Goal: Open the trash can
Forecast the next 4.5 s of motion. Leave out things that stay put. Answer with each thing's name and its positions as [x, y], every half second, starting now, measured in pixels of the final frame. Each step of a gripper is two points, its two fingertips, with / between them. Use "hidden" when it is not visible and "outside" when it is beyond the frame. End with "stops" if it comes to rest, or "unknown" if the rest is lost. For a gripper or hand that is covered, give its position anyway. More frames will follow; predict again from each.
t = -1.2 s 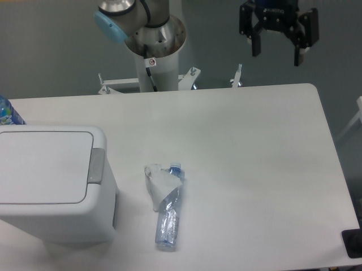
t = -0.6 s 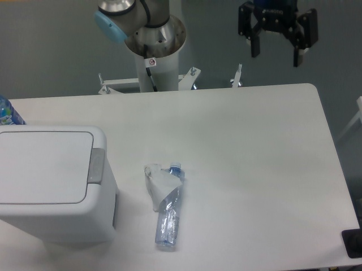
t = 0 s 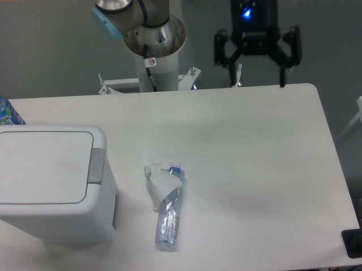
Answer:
gripper: [282, 83]/[237, 83] [243, 121]/[196, 123] [185, 146]/[139, 146] [154, 161]/[109, 159] [145, 167]/[100, 164] [144, 168]/[100, 166] stops

